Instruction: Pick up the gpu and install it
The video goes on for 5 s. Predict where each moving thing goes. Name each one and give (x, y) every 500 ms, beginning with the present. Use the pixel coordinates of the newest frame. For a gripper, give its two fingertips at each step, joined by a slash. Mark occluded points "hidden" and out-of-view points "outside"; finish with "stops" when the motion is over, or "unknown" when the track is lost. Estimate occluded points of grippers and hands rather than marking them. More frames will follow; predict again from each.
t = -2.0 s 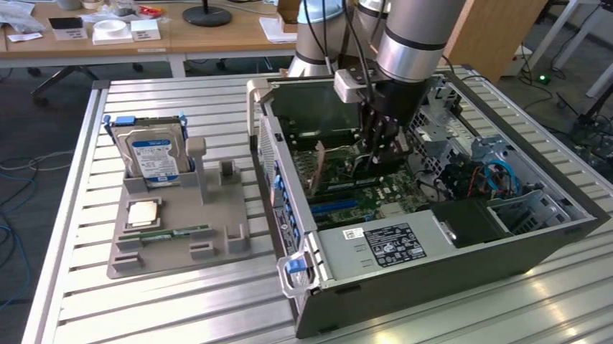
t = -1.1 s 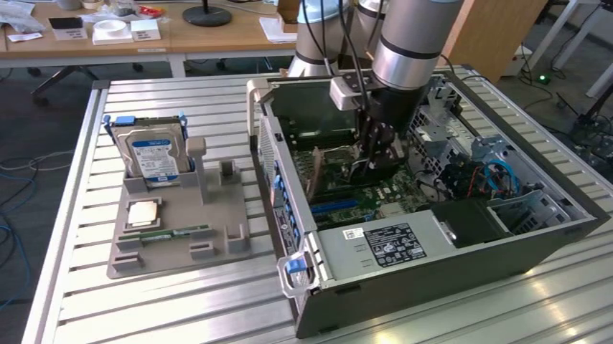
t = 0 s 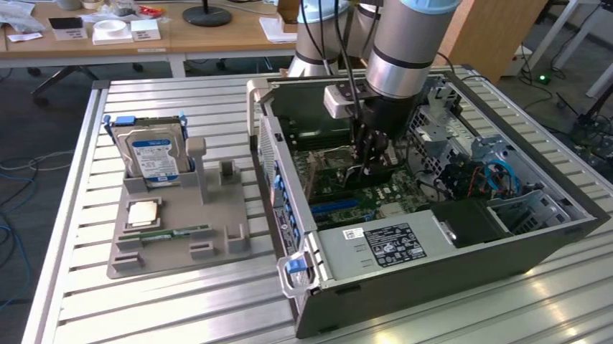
graphics card with metal bracket: (349, 176) (347, 178) (346, 179) (345, 181) (343, 182) (342, 183) (341, 184) stops
gripper: (359, 172)/(363, 179) (357, 174)/(361, 181) (357, 175)/(361, 182) (356, 177)/(360, 184) (354, 177)/(358, 185) (353, 179)/(357, 186) (352, 180)/(356, 187) stops

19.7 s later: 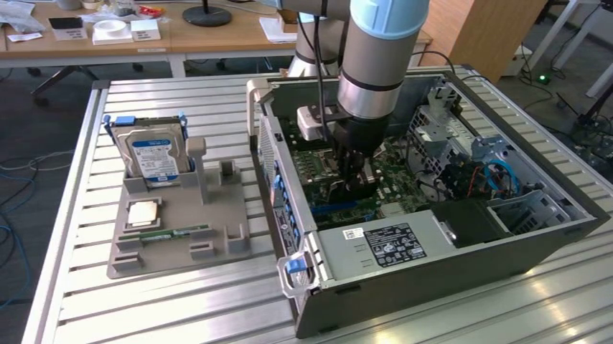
gripper: (343, 187)/(346, 195) (343, 188)/(346, 195) (343, 188)/(346, 196) (342, 189)/(345, 196) (342, 189)/(345, 197) (342, 190)/(345, 197) (342, 190)/(345, 198) (342, 191)/(345, 198) (342, 192)/(345, 199) (337, 173)/(352, 211) (337, 173)/(352, 211)

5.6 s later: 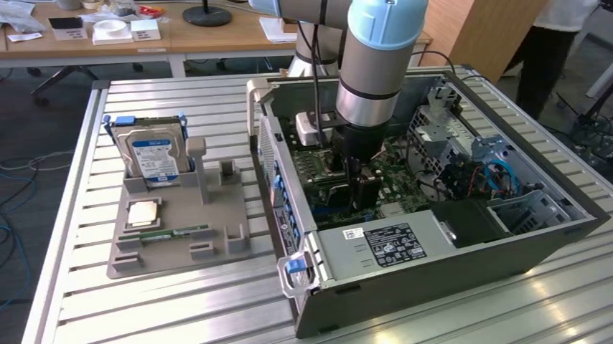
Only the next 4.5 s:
gripper: (337, 173)/(352, 211) (337, 175)/(352, 211) (338, 180)/(350, 208) (339, 182)/(349, 207) (340, 187)/(347, 204) (340, 187)/(347, 204) (341, 191)/(345, 200) stops

